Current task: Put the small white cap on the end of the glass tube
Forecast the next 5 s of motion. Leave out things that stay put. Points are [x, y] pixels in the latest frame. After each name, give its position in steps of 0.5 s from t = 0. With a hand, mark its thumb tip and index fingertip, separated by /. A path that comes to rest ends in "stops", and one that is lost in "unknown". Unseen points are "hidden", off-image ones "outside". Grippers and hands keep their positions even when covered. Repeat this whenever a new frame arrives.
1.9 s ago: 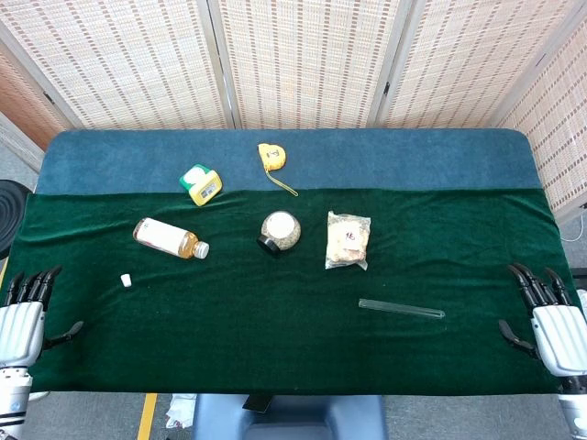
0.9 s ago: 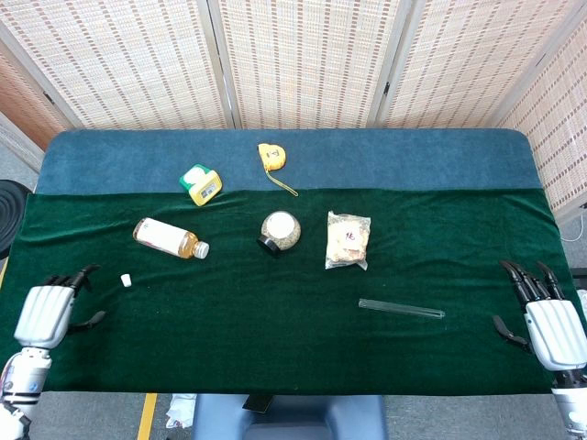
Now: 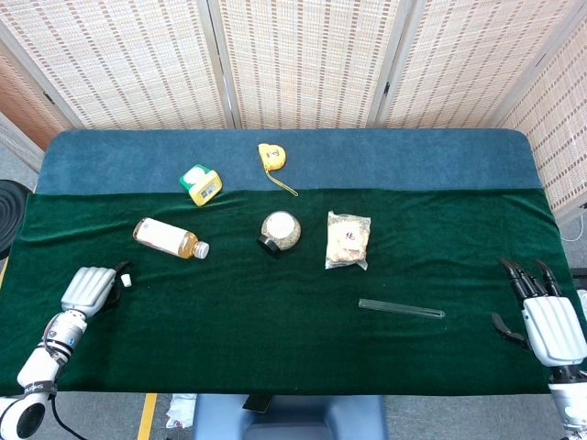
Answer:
small white cap: [126, 280] [126, 280] [126, 284] [125, 288] [123, 292] stops
left robot hand: [120, 285]/[129, 268] [121, 285]/[127, 274] [121, 289]/[127, 278] [120, 294]/[127, 283] [116, 300]/[124, 290] [116, 300]/[124, 290] [120, 305]/[121, 278] [124, 301]/[127, 282] stops

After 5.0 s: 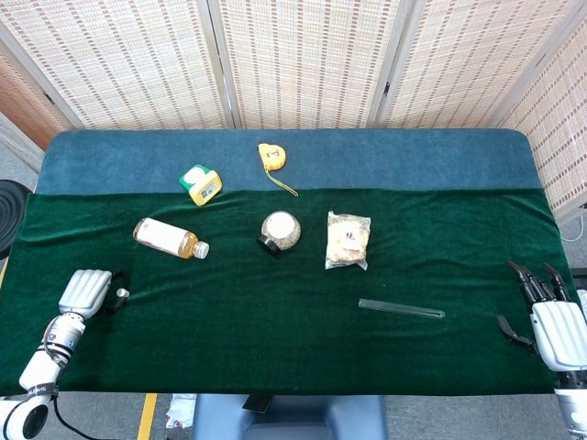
small white cap: [123, 292] [124, 288] [132, 285] [134, 291] [135, 295] [136, 296] [134, 296] [134, 296] [133, 293] [146, 276] [169, 267]
clear glass tube: [402, 308] [402, 308] [402, 308] [402, 308] [402, 308] [402, 308] [401, 308] [400, 308] [396, 306] [376, 295] [337, 295]
left robot hand: [124, 297]/[125, 286] [124, 292]/[125, 281] [131, 290]/[133, 279] [133, 296]/[135, 285] [133, 299]/[136, 288] [134, 300]/[136, 289] [132, 301]/[136, 290] [133, 301]/[136, 290] [132, 298]/[134, 287] [144, 281]/[143, 269] [165, 273]/[166, 260]
right robot hand: [499, 317]/[509, 262] [497, 317]/[507, 262] [475, 310]/[480, 267] [435, 313]/[434, 291] [421, 315]/[420, 297] [415, 314]/[414, 301] [408, 313]/[408, 302] [405, 313]/[405, 302] [402, 311]/[402, 301] [381, 301]/[380, 290] [337, 300]/[336, 289]

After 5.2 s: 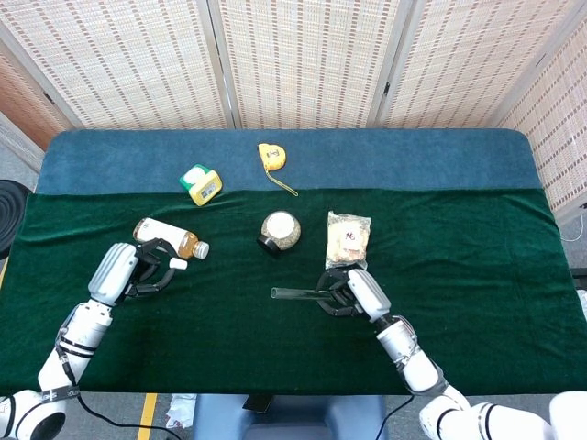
small white cap: [178, 263] [204, 267] [223, 272] [229, 275] [232, 277] [236, 278] [236, 278] [236, 280] [257, 284] [278, 304] [278, 294]
clear glass tube: [321, 295] [308, 287] [297, 285] [292, 285] [290, 285] [288, 285] [286, 285] [287, 286] [304, 285] [318, 300] [319, 288]
left robot hand: [173, 269]/[175, 257] [198, 272]/[200, 259] [218, 278]/[220, 264] [225, 281]/[227, 268] [227, 282]/[229, 269] [230, 284]/[232, 270] [231, 284]/[233, 270] [227, 287]/[232, 252] [202, 289]/[203, 234] [187, 289]/[184, 235] [172, 287]/[169, 238]
right robot hand: [319, 300]/[318, 289] [305, 291]/[305, 279] [292, 289]/[292, 277] [288, 290]/[288, 278] [283, 290]/[284, 278] [281, 291]/[282, 278] [278, 291]/[279, 278] [281, 291]/[282, 280] [305, 290]/[305, 279] [326, 303]/[325, 292] [340, 292]/[332, 272]

